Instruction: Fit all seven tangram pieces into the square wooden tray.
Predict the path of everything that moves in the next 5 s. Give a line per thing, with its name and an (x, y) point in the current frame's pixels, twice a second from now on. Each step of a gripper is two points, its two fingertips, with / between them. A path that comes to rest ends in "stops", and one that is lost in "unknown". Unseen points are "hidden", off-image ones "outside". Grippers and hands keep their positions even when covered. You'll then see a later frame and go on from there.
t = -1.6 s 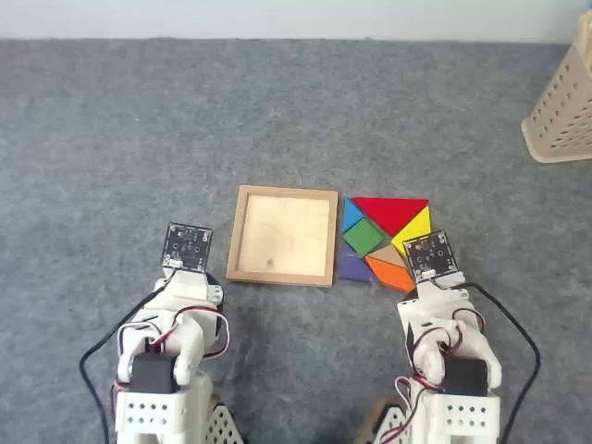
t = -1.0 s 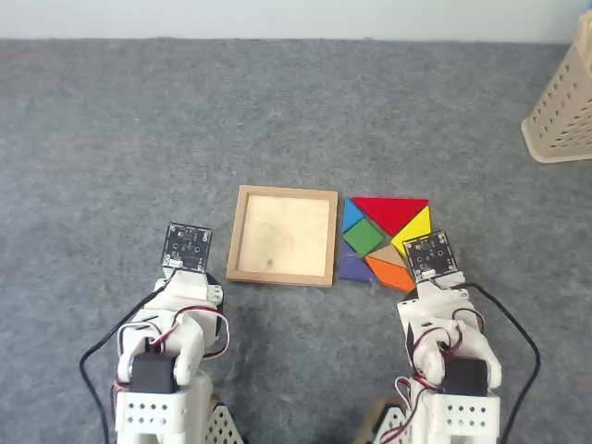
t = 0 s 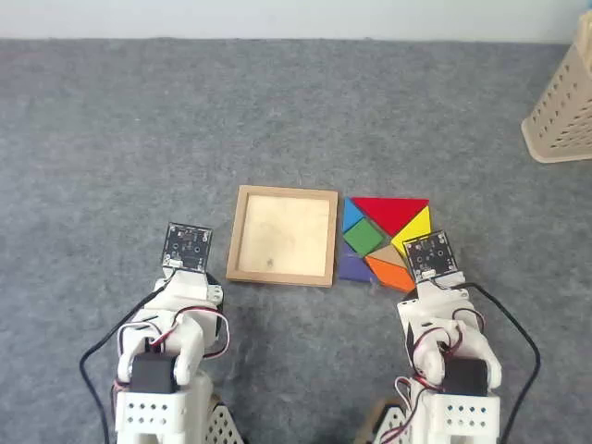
yellow triangle: (416, 241) (416, 241) (416, 241) (417, 241) (418, 241) (420, 240) (425, 240) (430, 239) stops
right gripper: (421, 292)/(428, 290) (431, 279)/(440, 277) (441, 266)/(451, 264) (433, 254)/(449, 251) (412, 242)/(438, 238) (397, 233)/(431, 228) (403, 232)/(438, 228) (409, 230)/(445, 229) (413, 227)/(451, 227) (410, 229)/(450, 228) (411, 233)/(449, 231)

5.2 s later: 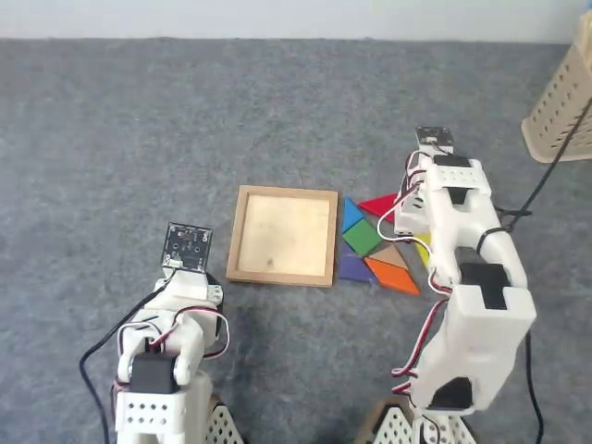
yellow triangle: (432, 240) (432, 240) (431, 240) (430, 240) (430, 240) (430, 240) (421, 244) (413, 239) (344, 224) (315, 221) (296, 219)
right gripper: (412, 233)/(450, 231) (412, 234)/(449, 232) (410, 236)/(447, 231) (406, 237)/(445, 227) (403, 238)/(442, 228) (409, 237)/(444, 228) (403, 245)/(435, 235) (395, 241)/(426, 229) (330, 233)/(354, 216) (305, 236)/(321, 209) (290, 236)/(303, 202)

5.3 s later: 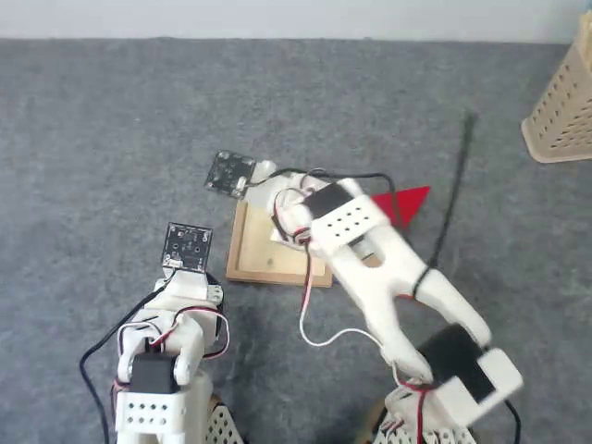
right gripper: (290, 233)/(306, 199) (345, 235)/(368, 216) (331, 236)/(351, 218) (328, 236)/(345, 220) (335, 244)/(352, 229) (364, 245)/(382, 232) (396, 232)/(411, 216) (400, 232)/(406, 204) (404, 231)/(401, 191) stops

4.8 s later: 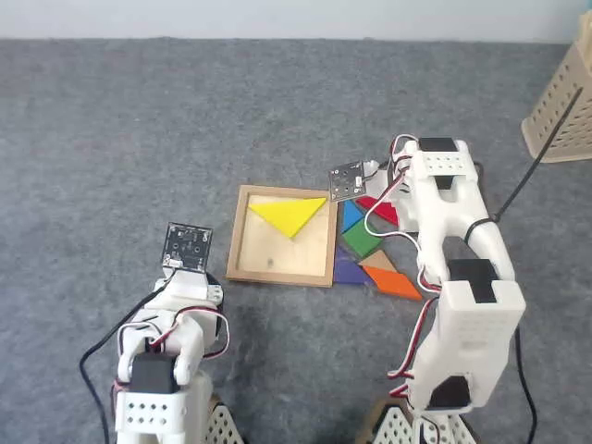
red triangle: (397, 204) (397, 204) (402, 203) (410, 198) (358, 215) (321, 220) (317, 224) (315, 227) stops
right gripper: (404, 229)/(401, 190) (404, 228)/(399, 192) (401, 225)/(406, 192) (402, 217)/(418, 188) (344, 227)/(368, 206) (302, 225)/(335, 214) (304, 223)/(337, 213) (309, 222)/(341, 211) (314, 220)/(345, 209) (317, 236)/(344, 222) (314, 253)/(336, 238)

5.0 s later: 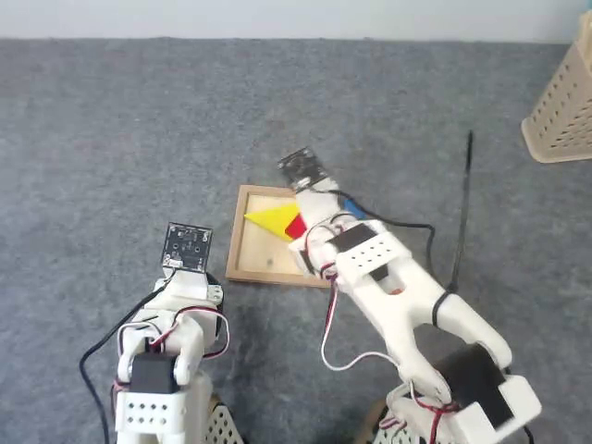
right gripper: (311, 255)/(333, 240) (315, 249)/(337, 235) (320, 254)/(343, 240) (308, 262)/(329, 247) (315, 251)/(336, 237) (315, 250)/(336, 237) (317, 251)/(337, 238) (324, 241)/(343, 231) (311, 232)/(322, 225) (298, 235)/(305, 230) (301, 225)/(307, 221)

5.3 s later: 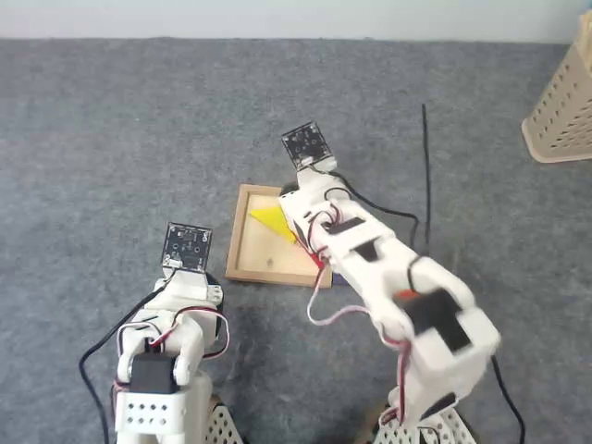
right gripper: (304, 216)/(311, 213) (302, 237)/(308, 233) (284, 264)/(290, 259) (279, 244)/(286, 239) (280, 225)/(287, 221) (294, 215)/(301, 211) (309, 220)/(315, 216) (306, 227)/(312, 223) (305, 227)/(311, 222) (304, 227)/(310, 222) (300, 220)/(306, 216)

